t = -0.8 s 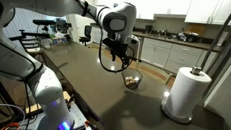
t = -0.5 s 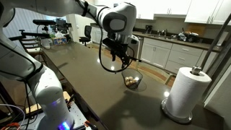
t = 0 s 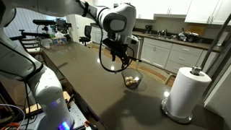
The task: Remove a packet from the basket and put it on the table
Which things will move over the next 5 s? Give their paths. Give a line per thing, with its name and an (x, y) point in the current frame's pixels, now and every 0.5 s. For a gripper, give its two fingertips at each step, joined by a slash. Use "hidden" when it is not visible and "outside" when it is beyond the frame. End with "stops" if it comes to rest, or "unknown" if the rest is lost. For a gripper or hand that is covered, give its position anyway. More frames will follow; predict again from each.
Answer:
small tan packet: (128, 81) (128, 81) (128, 81) (128, 81) (128, 81) (128, 81) (127, 81) (127, 81) (127, 81) (127, 75) (127, 70)
gripper: (122, 68)/(114, 62) (125, 66)/(117, 61) (131, 66)/(124, 61) (133, 70)/(126, 64) (132, 74)/(125, 68) (133, 78)/(127, 72) (133, 81)/(127, 75) (129, 83)/(125, 77) (128, 82)/(126, 80) (127, 79)/(127, 79) (126, 74)/(126, 73)

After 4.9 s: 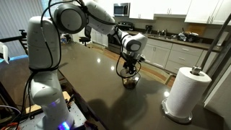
small tan packet: (127, 71) (124, 67) (120, 64) (116, 63) (115, 64) (115, 66) (114, 69) (113, 72) (113, 74) stops
gripper: (127, 74)/(126, 74) (124, 71)/(124, 70) (120, 69)/(120, 69) (116, 68)/(115, 68) (115, 70)/(114, 70) (116, 71)/(115, 71) (114, 74)/(113, 74) (114, 75)/(111, 74) (116, 74)/(110, 72) (119, 71)/(112, 69) (122, 69)/(115, 67)

